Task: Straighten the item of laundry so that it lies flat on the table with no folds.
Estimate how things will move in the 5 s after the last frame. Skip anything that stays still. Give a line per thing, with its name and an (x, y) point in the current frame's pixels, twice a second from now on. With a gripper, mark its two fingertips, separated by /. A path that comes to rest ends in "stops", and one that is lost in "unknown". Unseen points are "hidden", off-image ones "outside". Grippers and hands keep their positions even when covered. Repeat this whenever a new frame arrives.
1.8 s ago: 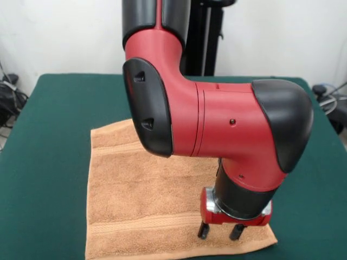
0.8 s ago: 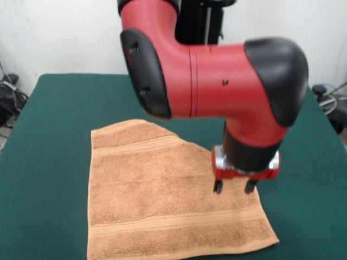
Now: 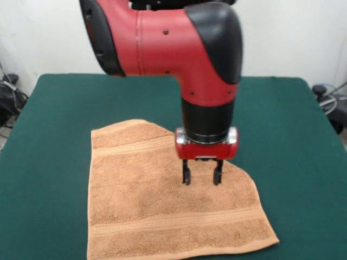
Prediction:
gripper: (212, 186)/(190, 186) (203, 177)/(183, 177) (208, 166)/(188, 167) (216, 166)/(196, 168) (209, 154)/(189, 155) (195, 147)/(175, 148) (188, 148)/(168, 149) (185, 148)/(165, 149) (167, 147)/(147, 148) (173, 149)/(154, 151) (176, 145)/(157, 147)

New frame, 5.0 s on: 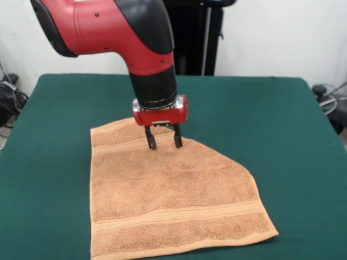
gripper: (176, 145)/(157, 147) (163, 128)/(144, 129) (158, 125)/(138, 126) (164, 127)/(144, 128) (169, 126)/(149, 127) (141, 125)/(122, 125) (123, 124)/(106, 124) (129, 126)/(112, 126) stops

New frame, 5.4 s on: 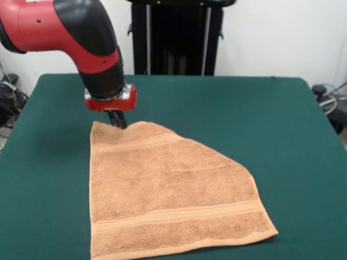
gripper: (121, 128)/(121, 128) (121, 129)/(121, 129) (119, 125)/(119, 125) (103, 113)/(103, 113) (87, 107)/(87, 107) (103, 114)/(103, 114) (138, 125)/(137, 125) (138, 123)/(119, 125) (135, 125)/(116, 126) (142, 134)/(124, 136) (144, 138)/(126, 139)

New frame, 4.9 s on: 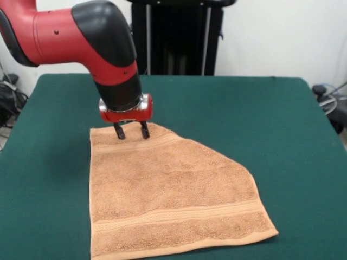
gripper: (144, 138)/(126, 139) (144, 138)/(126, 139) (143, 138)/(126, 140) (140, 136)/(122, 137) (129, 129)/(109, 129) (132, 128)/(111, 128) (141, 139)/(120, 140) (107, 148)/(87, 148) (94, 155)/(74, 157) (102, 162)/(82, 164) (102, 162)/(82, 164)

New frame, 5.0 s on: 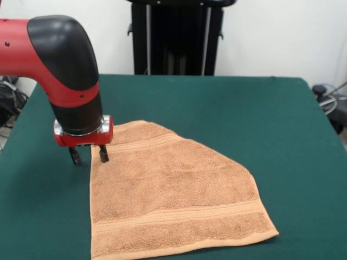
orange towel: (166, 193) (163, 193) (163, 193) (163, 193) (162, 193) (161, 192) stops
gripper: (102, 162)/(82, 164) (94, 164)/(92, 164) (92, 164)/(92, 164) (92, 164)/(92, 164) (91, 164)/(91, 164) (91, 163)/(91, 163) (90, 163)/(90, 163) (89, 162)/(89, 162) (81, 163)/(81, 163) (19, 160)/(19, 160) outside

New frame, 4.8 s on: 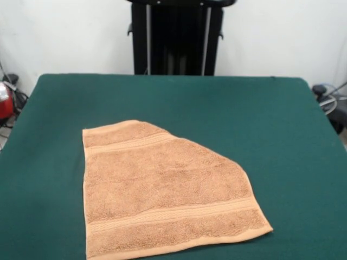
gripper: outside outside outside (19, 88)/(19, 88) (86, 100)/(86, 100) (133, 102)/(133, 102) (144, 104)/(144, 104) (144, 113)/(144, 113) (140, 114)/(140, 114) (147, 107)/(147, 107) (158, 106)/(146, 107)

